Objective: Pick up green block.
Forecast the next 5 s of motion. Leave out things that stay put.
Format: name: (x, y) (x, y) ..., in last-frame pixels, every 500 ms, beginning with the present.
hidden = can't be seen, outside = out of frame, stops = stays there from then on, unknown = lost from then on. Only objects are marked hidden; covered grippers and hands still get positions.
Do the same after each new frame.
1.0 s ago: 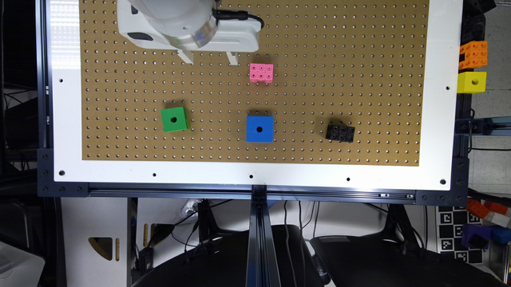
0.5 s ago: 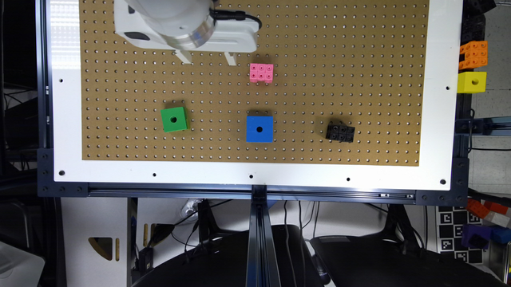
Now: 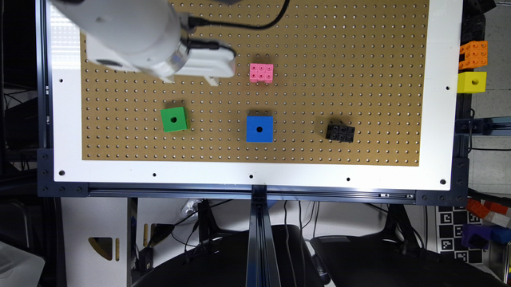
gripper: (188, 80) (165, 97) (161, 98) (154, 102) (151, 103) (158, 108) (168, 118) (172, 120) (174, 120) stops

